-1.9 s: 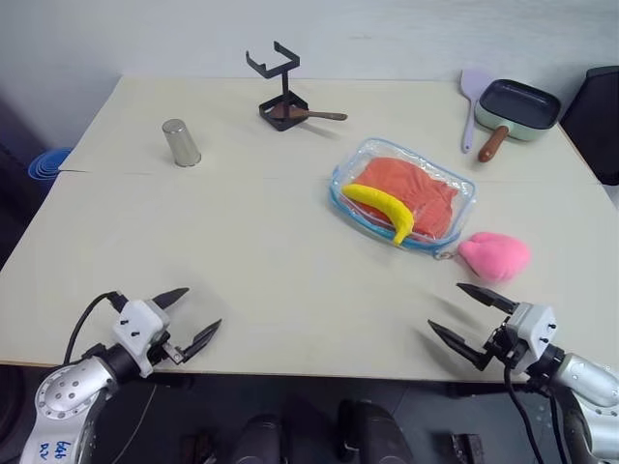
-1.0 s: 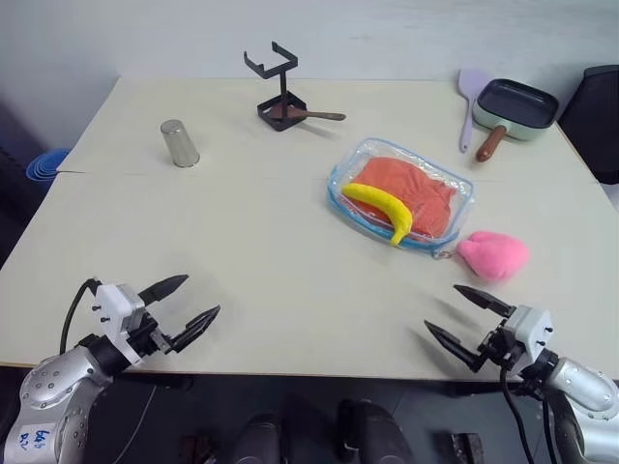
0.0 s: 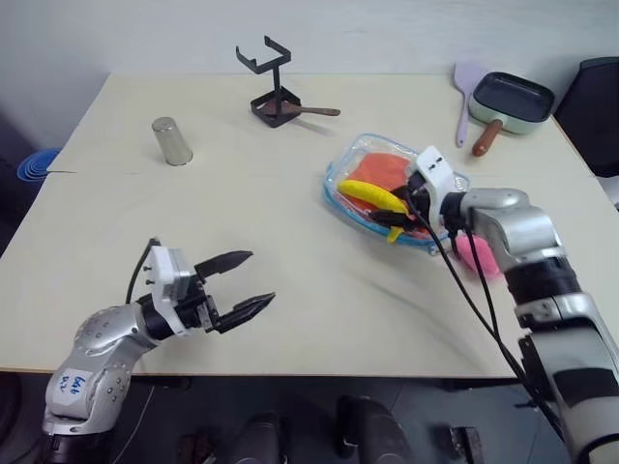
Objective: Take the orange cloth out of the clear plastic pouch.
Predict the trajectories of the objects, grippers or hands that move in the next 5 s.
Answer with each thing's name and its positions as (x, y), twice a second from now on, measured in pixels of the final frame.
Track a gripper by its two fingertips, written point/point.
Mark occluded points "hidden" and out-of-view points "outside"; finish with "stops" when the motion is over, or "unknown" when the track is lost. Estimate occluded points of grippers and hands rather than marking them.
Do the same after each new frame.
yellow banana: (378, 202) (463, 183) (556, 246) (588, 265) (585, 266) (575, 259) (581, 263) (578, 263) (593, 271) (591, 269) (583, 264)
clear plastic pouch with blue zipper: (397, 191) (411, 195) (410, 195) (404, 194) (389, 196) (355, 204) (347, 219) (337, 231) (345, 231) (343, 232) (337, 233)
orange cloth: (399, 191) (409, 195) (409, 195) (403, 194) (388, 197) (355, 207) (349, 220) (339, 230) (348, 231) (346, 233) (339, 234)
pink plush keychain: (488, 251) (505, 258) (503, 257) (497, 254) (492, 253) (483, 248) (479, 252) (470, 253) (458, 259) (409, 285) (365, 304)
left gripper: (253, 252)/(276, 293) (255, 249)/(280, 290) (266, 241)/(287, 282) (265, 240)/(285, 280) (247, 251)/(269, 292) (230, 259)/(253, 303) (239, 268)/(259, 316) (262, 276)/(278, 331) (251, 265)/(270, 313) (255, 272)/(272, 319) (268, 277)/(282, 322)
right gripper: (389, 192)/(368, 215) (464, 172)/(450, 187) (558, 235)/(522, 254) (491, 232)/(457, 263) (387, 221)/(369, 247) (351, 243)/(347, 246) (442, 229)/(424, 246) (506, 235)/(480, 259) (478, 248)/(469, 261) (465, 255)/(462, 291) (461, 247)/(460, 299)

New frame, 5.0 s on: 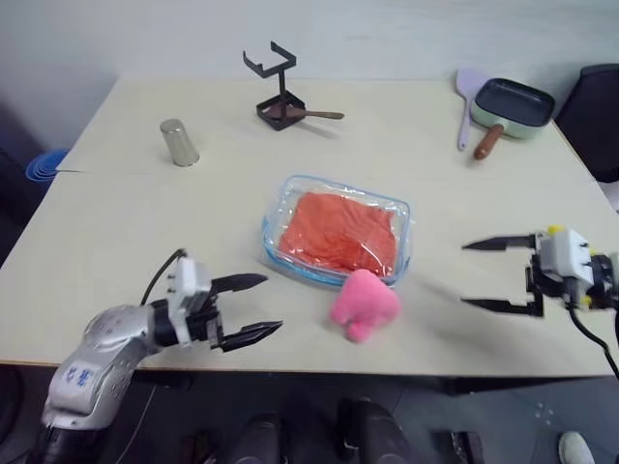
yellow banana: (583, 264) (583, 264) (582, 263) (582, 264) (582, 264) (584, 264) (585, 265) (586, 265) (587, 267) (593, 272) (597, 276)
clear plastic pouch with blue zipper: (337, 233) (329, 229) (329, 228) (338, 229) (341, 229) (342, 229) (343, 230) (346, 235) (346, 238) (351, 239) (360, 238)
orange cloth: (339, 234) (331, 229) (331, 229) (341, 230) (344, 230) (345, 230) (345, 231) (346, 235) (347, 239) (352, 240) (361, 240)
pink plush keychain: (365, 304) (370, 307) (375, 311) (380, 308) (383, 306) (382, 309) (338, 305) (241, 288) (241, 280) (250, 274) (264, 273)
left gripper: (268, 277)/(282, 322) (327, 285)/(338, 318) (343, 304)/(345, 313) (308, 297)/(311, 305) (346, 272)/(363, 298) (367, 283)/(377, 298) (330, 290)/(332, 294) (236, 273)/(238, 281) (258, 256)/(257, 288) (290, 250)/(287, 282) (312, 249)/(312, 263)
right gripper: (461, 247)/(460, 299) (407, 255)/(409, 275) (391, 258)/(394, 263) (403, 258)/(405, 262) (405, 259)/(407, 263) (405, 260)/(407, 263) (408, 259)/(410, 263) (415, 262)/(417, 272) (423, 281)/(420, 324) (418, 292)/(409, 345) (407, 300)/(395, 354)

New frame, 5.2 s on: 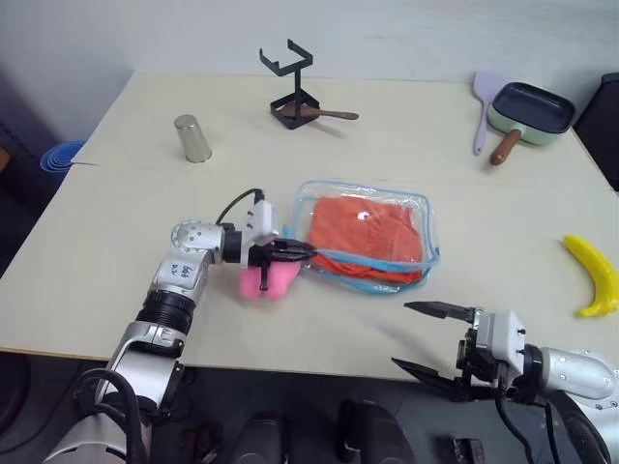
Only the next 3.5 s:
yellow banana: (597, 276) (593, 272) (592, 271) (585, 268) (590, 271) (594, 273) stops
clear plastic pouch with blue zipper: (363, 237) (360, 235) (357, 236) (351, 236) (358, 235) (356, 237) (339, 238) (333, 238)
orange cloth: (365, 239) (362, 235) (357, 236) (352, 235) (362, 252) (404, 265) (474, 254) (508, 247)
pink plush keychain: (270, 274) (271, 279) (271, 286) (270, 286) (273, 285) (269, 286) (257, 289) (252, 291)
left gripper: (316, 248)/(318, 253) (319, 247)/(320, 251) (320, 255)/(321, 259) (320, 255)/(321, 258) (319, 249)/(320, 252) (309, 245)/(309, 248) (295, 249)/(295, 252) (292, 254)/(292, 257)
right gripper: (403, 304)/(391, 359) (373, 286)/(355, 319) (354, 265)/(331, 276) (332, 254)/(321, 267) (349, 274)/(344, 280) (417, 267)/(414, 273) (494, 236)/(493, 240) (512, 248)/(511, 252)

